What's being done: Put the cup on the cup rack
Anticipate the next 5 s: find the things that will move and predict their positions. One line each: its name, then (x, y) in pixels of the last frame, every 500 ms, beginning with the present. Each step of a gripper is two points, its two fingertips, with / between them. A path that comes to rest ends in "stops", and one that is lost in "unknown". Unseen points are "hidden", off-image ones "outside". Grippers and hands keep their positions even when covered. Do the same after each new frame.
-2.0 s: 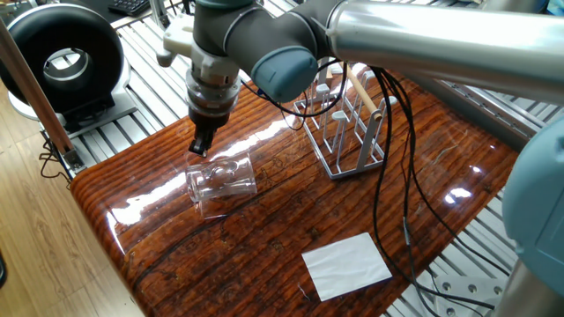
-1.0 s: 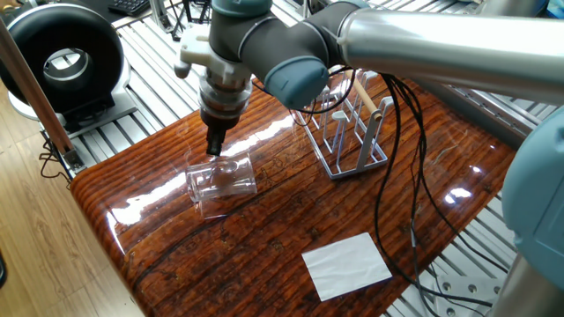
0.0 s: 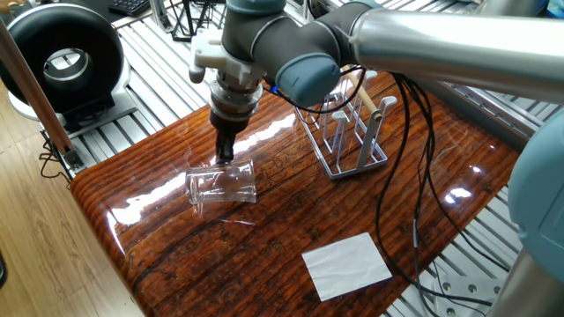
clear glass mug: (221, 182) (221, 184) (221, 186) (216, 188) (216, 188) (216, 188) (216, 189) (212, 192) (206, 178) (204, 158) (205, 135)
gripper: (219, 163)/(220, 151) (222, 165)/(222, 151) (222, 167)/(222, 153) (221, 164)/(221, 160) (222, 164)/(222, 159) (220, 169)/(220, 156) (219, 170)/(219, 160) (222, 166)/(222, 165) (213, 162)/(213, 161) (215, 133)/(215, 133) (216, 99)/(216, 98)

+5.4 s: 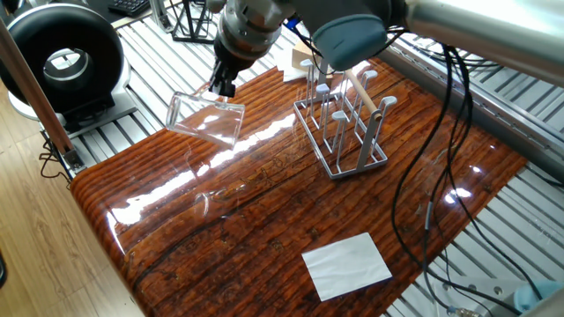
clear glass mug: (205, 117) (205, 119) (201, 116) (199, 112) (210, 126) (216, 134) (216, 136) (209, 134) (207, 133) (215, 131) (223, 131)
gripper: (214, 88)/(214, 87) (213, 90)/(213, 89) (213, 91)/(213, 90) (210, 82)/(211, 82) (212, 94)/(212, 93) (214, 103)/(214, 103) (213, 104)/(212, 104) (205, 103)/(205, 102) (203, 102)/(203, 101) (212, 99)/(212, 99) (218, 100)/(218, 99)

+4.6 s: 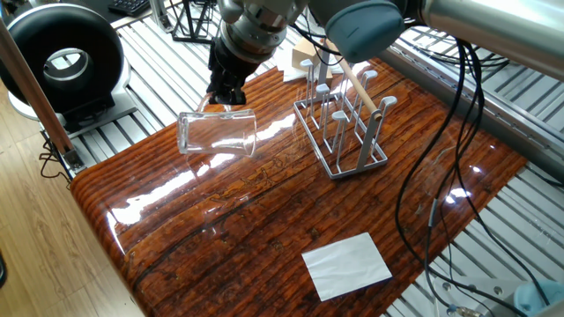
clear glass mug: (217, 130) (225, 131) (227, 126) (233, 121) (247, 108) (256, 107) (284, 112) (299, 114) (302, 114) (305, 115) (308, 115)
gripper: (213, 99)/(213, 99) (219, 100)/(219, 99) (223, 95)/(223, 95) (228, 91)/(228, 90) (240, 80)/(240, 79) (252, 78)/(252, 78) (275, 85)/(275, 84) (288, 88)/(287, 88) (289, 87)/(289, 86) stops

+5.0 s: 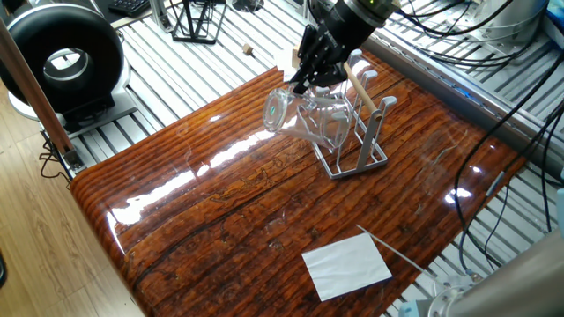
clear glass mug: (308, 115) (300, 113) (299, 111) (294, 103) (296, 97) (298, 90) (299, 86) (298, 86) (292, 93) (287, 94) (283, 88)
gripper: (293, 89)/(293, 89) (289, 87)/(289, 86) (287, 84)/(287, 84) (288, 77)/(287, 76) (291, 76)/(291, 76) (292, 67)/(292, 67) (291, 59)/(290, 58) (292, 61)/(292, 61) (291, 67)/(291, 67) (285, 70)/(285, 69) (280, 63)/(280, 63)

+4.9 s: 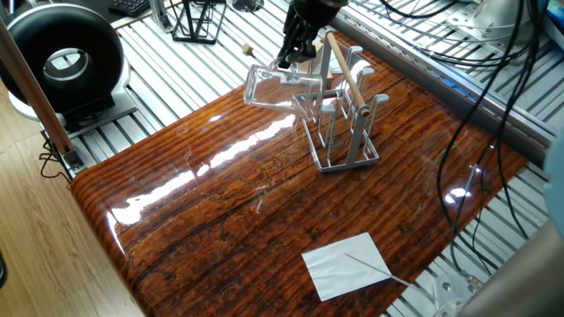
clear glass mug: (284, 89) (282, 86) (286, 85) (289, 82) (289, 79) (288, 78) (284, 78) (285, 76) (287, 74) stops
gripper: (281, 64)/(281, 64) (279, 62)/(279, 61) (284, 60)/(284, 59) (289, 56)/(289, 56) (289, 55)/(289, 54) (289, 53)/(289, 52) (285, 53)/(285, 53) (283, 52)/(283, 52) (287, 48)/(287, 48) stops

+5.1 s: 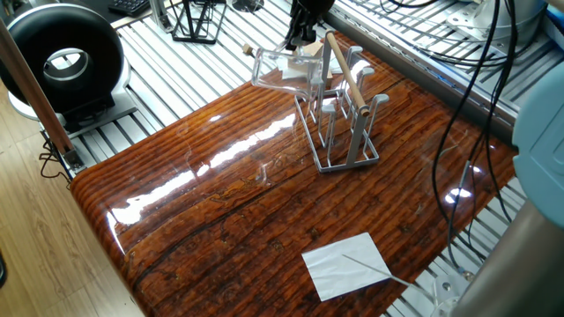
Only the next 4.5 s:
clear glass mug: (287, 71) (283, 70) (281, 65) (283, 57) (285, 54) (284, 52) (283, 53) stops
gripper: (288, 47)/(288, 47) (286, 48)/(286, 47) (284, 43)/(284, 43) (287, 35)/(287, 34) (287, 30)/(287, 30) (286, 27)/(286, 27) (285, 30)/(285, 30) (285, 32)/(285, 32) stops

